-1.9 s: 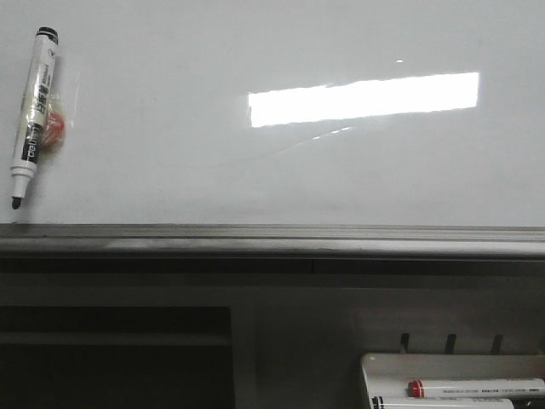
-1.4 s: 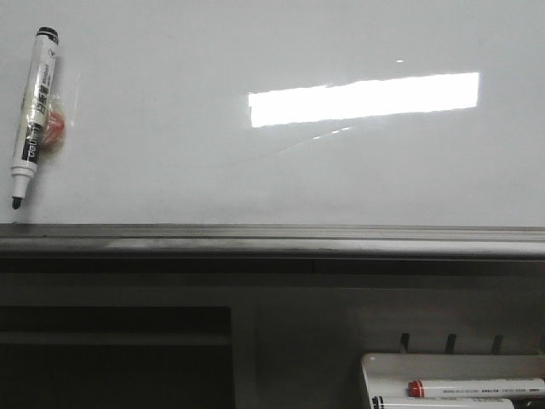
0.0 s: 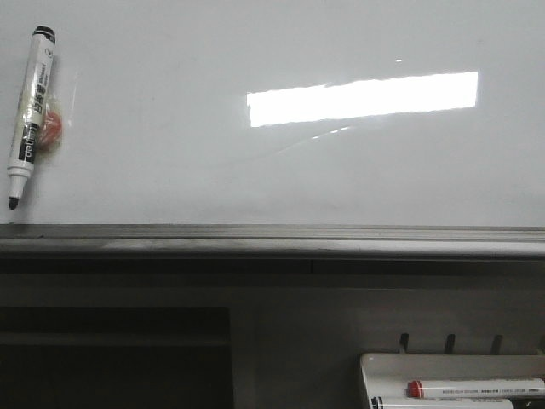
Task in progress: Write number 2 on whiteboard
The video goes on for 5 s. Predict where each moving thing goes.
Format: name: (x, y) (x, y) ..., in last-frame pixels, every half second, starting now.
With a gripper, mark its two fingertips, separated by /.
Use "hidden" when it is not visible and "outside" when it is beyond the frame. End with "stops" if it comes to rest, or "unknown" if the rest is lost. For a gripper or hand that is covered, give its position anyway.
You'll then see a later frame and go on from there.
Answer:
black whiteboard marker with red magnet: (36, 115) (36, 115) (36, 115) (37, 115) (51, 111) (96, 107) (145, 116) (158, 109) (181, 91) (213, 74) (227, 45)
left gripper: outside outside outside (65, 156)/(7, 99) (63, 152)/(24, 117) (80, 165)/(59, 136) (104, 188)/(92, 145) (115, 181)/(103, 132) outside outside outside
right gripper: outside outside outside outside outside outside (307, 60)/(341, 43) (212, 76)/(240, 63) (175, 77)/(195, 69) (216, 61)/(229, 56) (232, 36)/(242, 33)

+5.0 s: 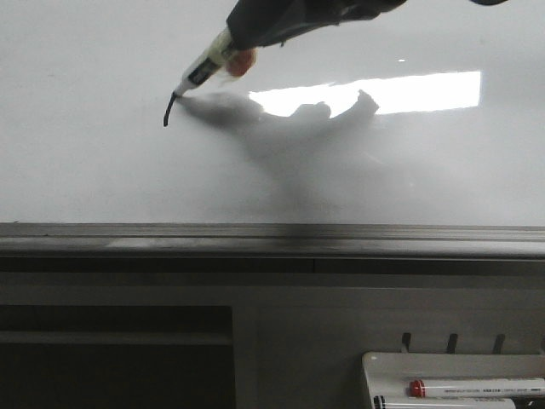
black whiteboard marker with red magnet: (227, 45) (301, 97) (260, 133) (360, 121) (243, 67) (208, 62) (161, 64) (70, 91) (40, 101) stops
left gripper: outside outside outside outside (59, 42)/(29, 15) (114, 91)/(89, 57) (144, 132)/(123, 88) (82, 144)/(61, 78) (65, 121)/(20, 51) (69, 95)/(2, 30) outside
right gripper: (232, 36)/(242, 32) (317, 85)/(325, 79) (271, 124)/(279, 116) (381, 109)/(388, 102) (259, 43)/(279, 38) (191, 40)/(263, 33) (138, 38)/(250, 29) outside outside outside outside

